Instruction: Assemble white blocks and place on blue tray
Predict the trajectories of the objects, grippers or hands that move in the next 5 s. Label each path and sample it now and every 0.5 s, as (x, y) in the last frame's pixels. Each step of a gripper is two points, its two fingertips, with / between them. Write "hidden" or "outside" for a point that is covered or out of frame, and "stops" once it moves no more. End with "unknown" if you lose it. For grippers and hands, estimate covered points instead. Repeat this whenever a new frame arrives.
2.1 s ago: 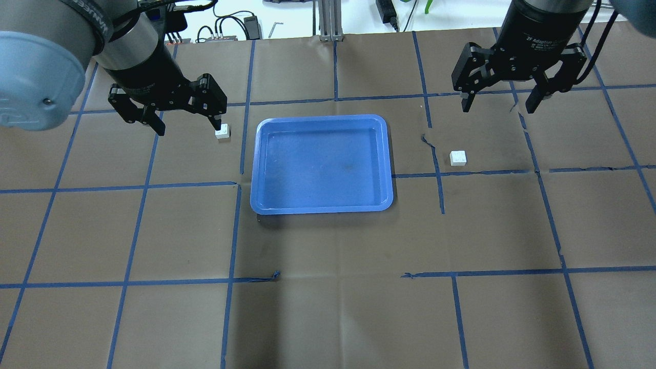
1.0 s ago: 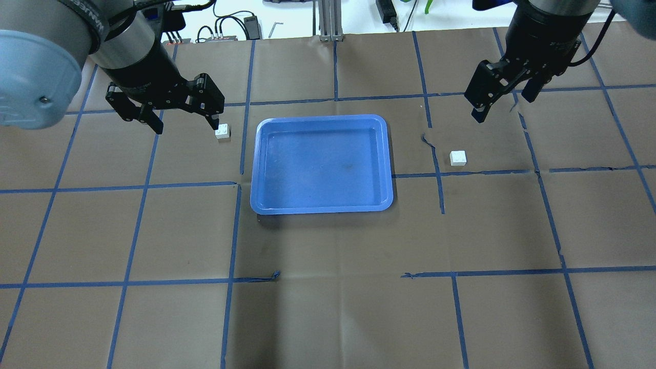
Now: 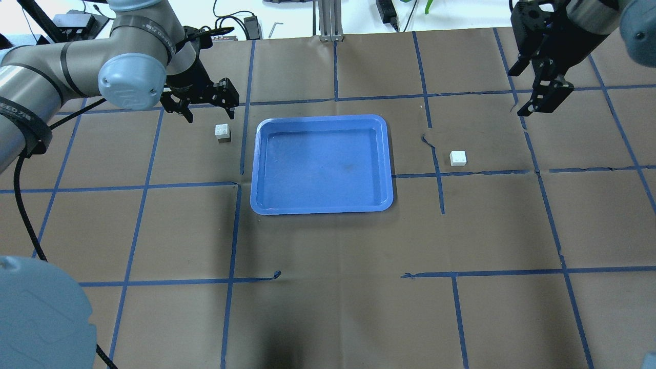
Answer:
white block: (222, 131) (222, 131) (222, 131) (222, 131) (216, 128) (214, 125) hidden (294, 165) (301, 169) (311, 176) (312, 176)
white block: (458, 158) (458, 158) (458, 158) (458, 158) (458, 157) (460, 148) (468, 134) (474, 131) (473, 136) (471, 139) (469, 140)
robot's left gripper: (193, 118)/(231, 115) (207, 125)/(240, 122) (210, 129)/(240, 126) (217, 133)/(235, 132) (207, 127)/(219, 128) (228, 133)/(238, 140) (271, 152)/(274, 163) (297, 162)/(297, 174) (301, 165)/(302, 177) (310, 171)/(311, 183) (309, 159)/(311, 185)
robot's right gripper: (519, 114)/(511, 78) (488, 143)/(484, 109) (470, 166)/(467, 135) (464, 170)/(461, 141) (462, 168)/(460, 145) (461, 157)/(460, 145) (470, 138)/(469, 125) (477, 139)/(475, 126) (475, 144)/(473, 130) stops

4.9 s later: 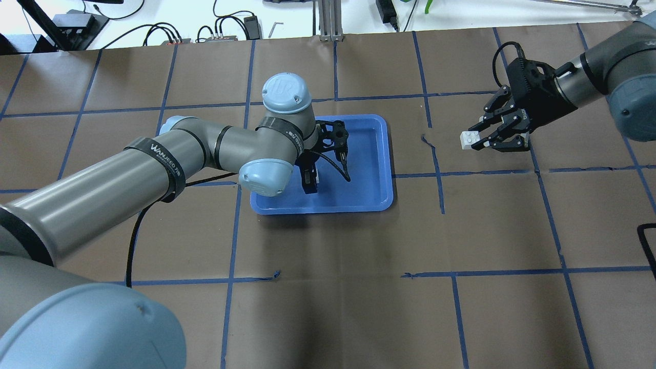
white block: (470, 139) (462, 140) (419, 140) (376, 146) (338, 153) (328, 163) (326, 167) (327, 171) (325, 172) stops
robot's left gripper: (310, 166)/(312, 185) (289, 145)/(293, 176) (243, 133)/(252, 170) (212, 129)/(235, 168) (193, 141)/(240, 162) (179, 146)/(235, 150) (179, 145)/(235, 148) (177, 147)/(233, 150) (175, 146)/(232, 149) stops
robot's right gripper: (473, 147)/(470, 133) (465, 147)/(463, 134) (422, 147)/(420, 134) (365, 148)/(366, 135) (337, 160)/(338, 148) (328, 169)/(329, 157) (327, 173)/(328, 162) (328, 177)/(328, 165) (326, 178)/(327, 166) (326, 180)/(326, 168) (324, 184)/(324, 172)

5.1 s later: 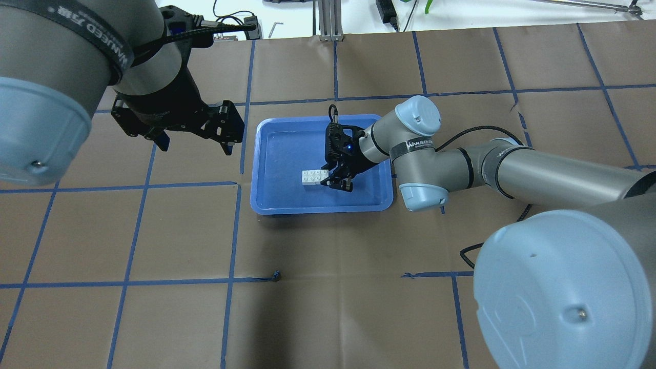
robot's left gripper: (170, 146)/(227, 149) (168, 147)/(226, 151) (162, 152)/(219, 155) (160, 157)/(218, 160) (155, 159)/(214, 163) (154, 167)/(213, 171) (156, 173)/(216, 178) stops
robot's right gripper: (324, 184)/(324, 172) (323, 184)/(324, 172) (323, 184)/(324, 172) (323, 183)/(324, 171) (322, 184)/(323, 172) (322, 186)/(324, 167) (327, 177)/(333, 146) (348, 165)/(367, 139) (382, 163)/(413, 147) (429, 143)/(474, 138) (447, 122)/(503, 127)

